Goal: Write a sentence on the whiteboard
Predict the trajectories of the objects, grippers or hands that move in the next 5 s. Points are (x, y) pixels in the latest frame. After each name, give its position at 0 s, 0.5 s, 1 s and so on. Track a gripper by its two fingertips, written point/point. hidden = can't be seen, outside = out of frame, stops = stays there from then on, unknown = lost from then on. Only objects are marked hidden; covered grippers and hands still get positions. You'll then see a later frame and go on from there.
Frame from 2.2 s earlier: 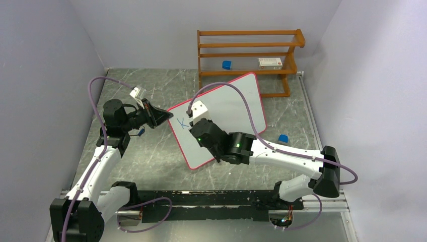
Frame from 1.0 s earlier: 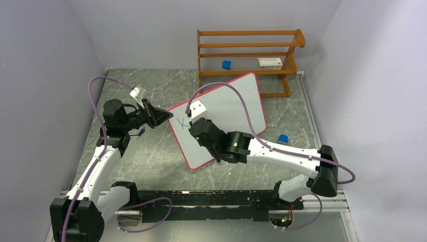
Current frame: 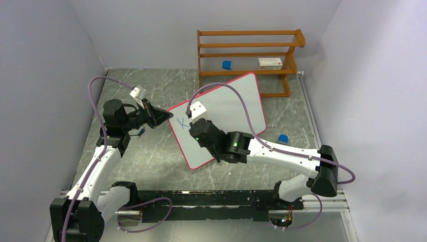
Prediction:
white marker pen with blue tip: (194, 128) (195, 127) (197, 126) (198, 127) (203, 125) stops
robot's right gripper: (199, 129)/(200, 129) (198, 127)/(199, 126) (199, 125)/(201, 124) (201, 127)/(203, 127) (202, 128)/(204, 127) (207, 123)/(208, 123) (206, 123)/(207, 122) stops

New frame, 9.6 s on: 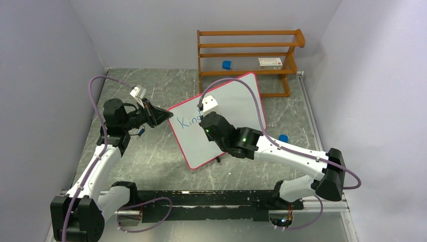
white marker pen with blue tip: (207, 123) (212, 121) (211, 118) (212, 118) (212, 119) (212, 120) (212, 118) (214, 117) (215, 118) (217, 118) (218, 116)
robot's right gripper: (208, 124)/(209, 124) (210, 120)/(212, 119) (208, 119)/(210, 118) (209, 118)/(211, 117) (210, 121)/(212, 120) (211, 122)/(212, 122) (210, 119)/(211, 118) (211, 118)/(213, 117) stops

